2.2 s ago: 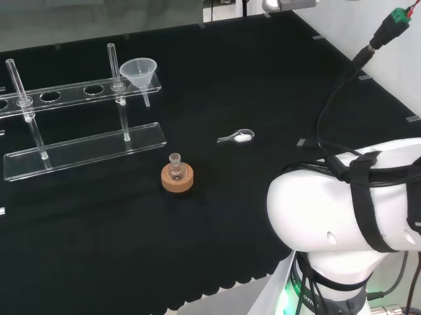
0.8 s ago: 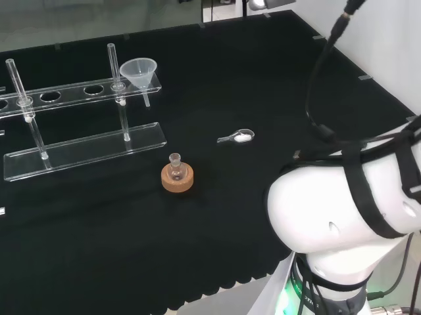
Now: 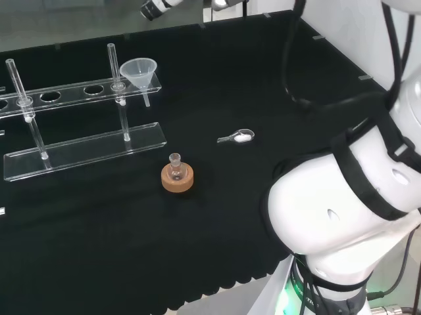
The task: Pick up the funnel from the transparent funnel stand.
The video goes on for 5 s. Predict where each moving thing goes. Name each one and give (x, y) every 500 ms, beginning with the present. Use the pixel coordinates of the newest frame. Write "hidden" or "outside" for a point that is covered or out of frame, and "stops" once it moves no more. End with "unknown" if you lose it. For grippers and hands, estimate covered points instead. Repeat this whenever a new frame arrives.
robot's hand: outside outside outside (137, 13) (142, 28) (139, 35) (143, 41) (141, 48) (121, 52) (129, 58) (133, 65)

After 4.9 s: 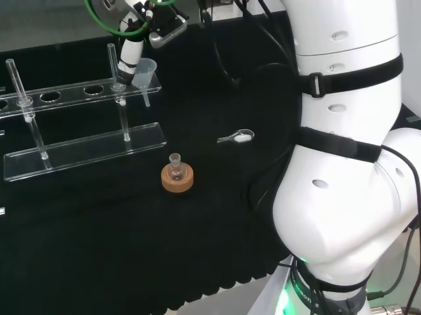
robot's hand: (133, 64) (134, 67) (137, 70) (139, 71) (141, 70) (144, 72) (145, 73) (147, 74) (148, 75) (150, 76) (135, 76)

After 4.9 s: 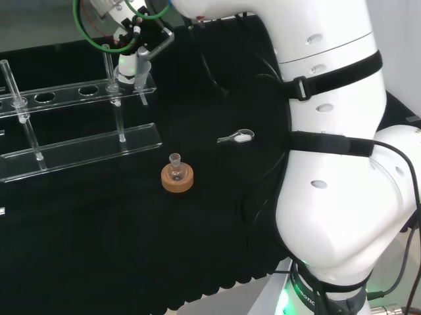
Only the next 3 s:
translucent plastic funnel: (134, 76) (132, 78) (134, 72) (137, 62) (137, 50) (137, 40) (137, 34)
robot's hand: (140, 78) (134, 79) (135, 73) (141, 65) (133, 53) (134, 44) (133, 33)

